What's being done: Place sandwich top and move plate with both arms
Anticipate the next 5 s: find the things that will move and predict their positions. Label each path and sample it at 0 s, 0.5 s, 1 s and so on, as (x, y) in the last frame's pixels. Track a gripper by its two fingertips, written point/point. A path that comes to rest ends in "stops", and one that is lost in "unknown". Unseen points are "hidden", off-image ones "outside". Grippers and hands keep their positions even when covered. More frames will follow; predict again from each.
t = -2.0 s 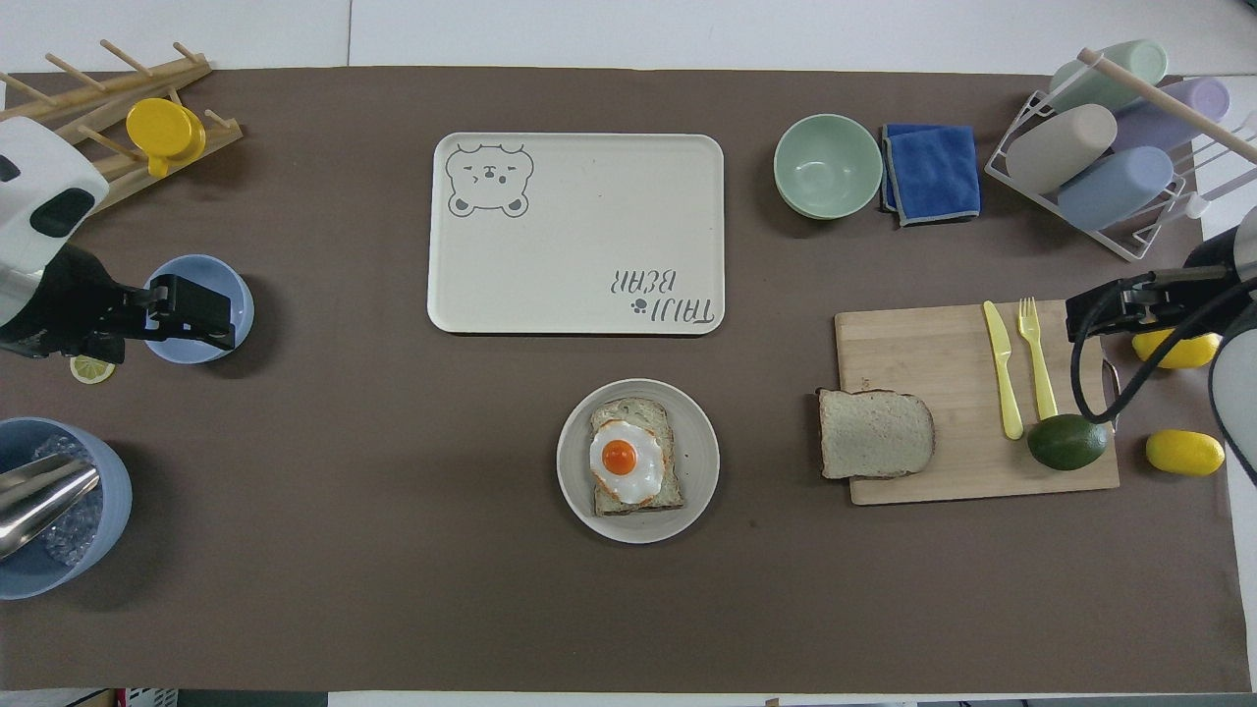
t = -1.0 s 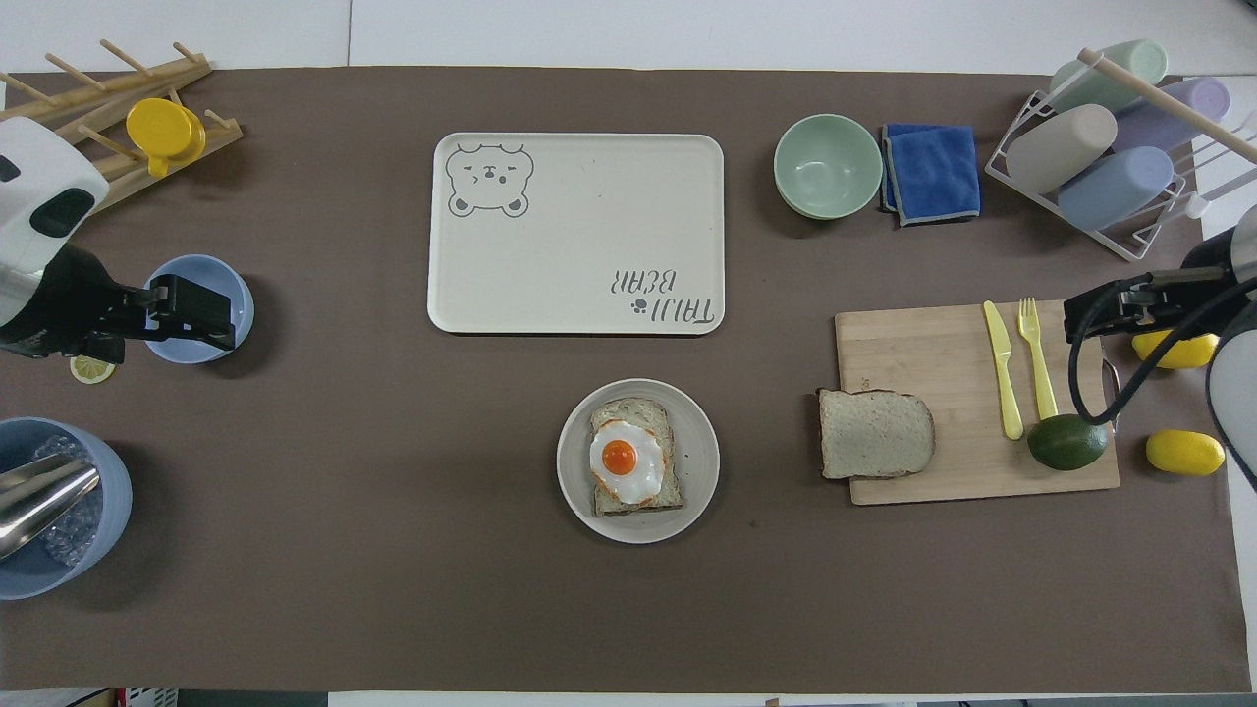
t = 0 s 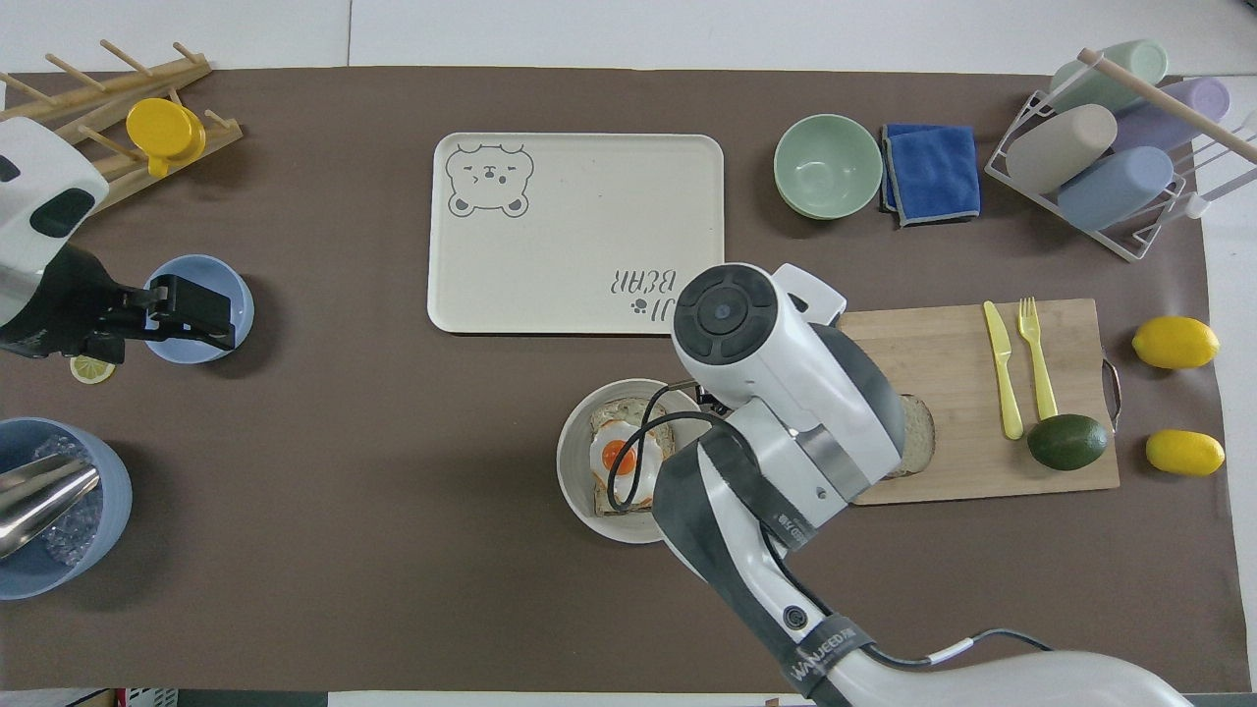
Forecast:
plain bread slice: (874, 434) (874, 434) (874, 434) (875, 434) (877, 431) (864, 423) (757, 437) (664, 454) (636, 454) stops
robot's right gripper: (816, 387)/(739, 399) (839, 403)/(768, 413) (871, 424)/(801, 436) (879, 435)/(813, 449) (883, 440)/(824, 452) (845, 439)/(833, 441) (742, 440)/(736, 442) (628, 488)/(622, 490) (608, 475)/(602, 477) (596, 473)/(558, 483) (706, 366)/(626, 369)

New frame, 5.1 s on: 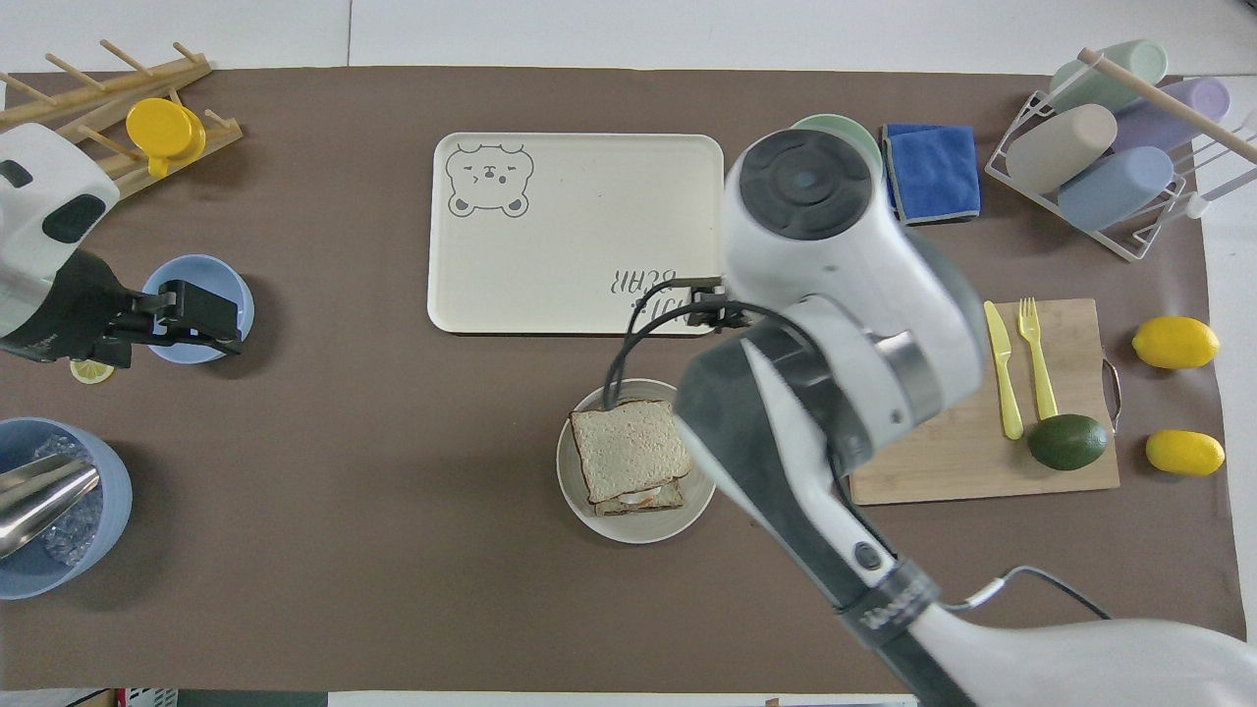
plain bread slice: (632, 450) (632, 450) (632, 450) (632, 450) (633, 450) (636, 450) (636, 450) (639, 448) (623, 400) (579, 290) (557, 211)
round pale plate: (638, 460) (638, 460) (638, 460) (638, 460) (638, 460) (638, 460) (638, 460) (640, 460) (621, 418) (577, 314) (557, 235)
bread slice with fried egg: (634, 458) (634, 458) (634, 458) (634, 458) (634, 458) (634, 458) (634, 458) (636, 458) (617, 416) (574, 312) (555, 233)
robot's left gripper: (228, 338)/(124, 352) (373, 415)/(281, 419) (498, 465)/(420, 475) (557, 466)/(492, 485) (576, 461)/(525, 480) (581, 471)/(542, 484) (580, 476)/(552, 484) (570, 477)/(567, 478) (564, 460)/(561, 461) (486, 323)/(483, 324) (490, 256)/(487, 257)
robot's right gripper: (804, 326)/(718, 324) (1097, 331)/(988, 317) (1173, 351)/(1061, 339) (1231, 347)/(1118, 343) (1244, 347)/(1132, 344) stops

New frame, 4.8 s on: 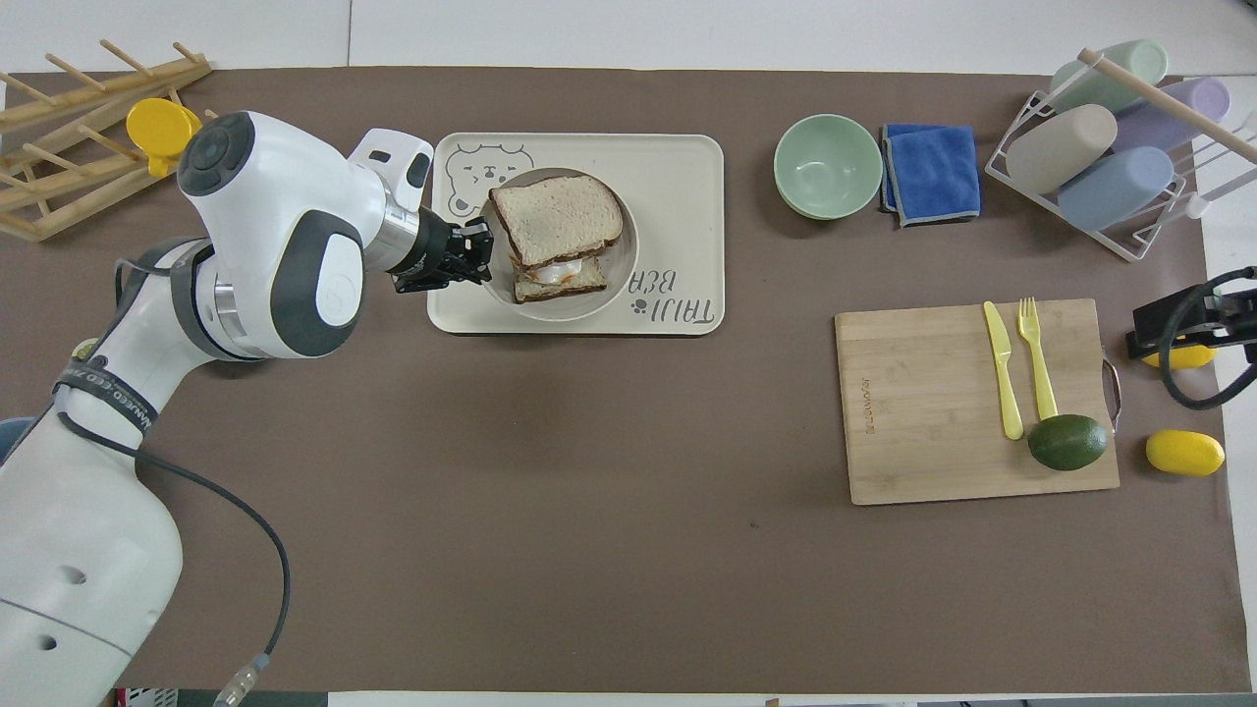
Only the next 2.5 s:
robot's left gripper: (483, 271)/(480, 272) (488, 243)/(486, 245) (495, 229)/(462, 245) (347, 207)/(269, 236) (231, 297)/(130, 315) (261, 350)/(164, 363)

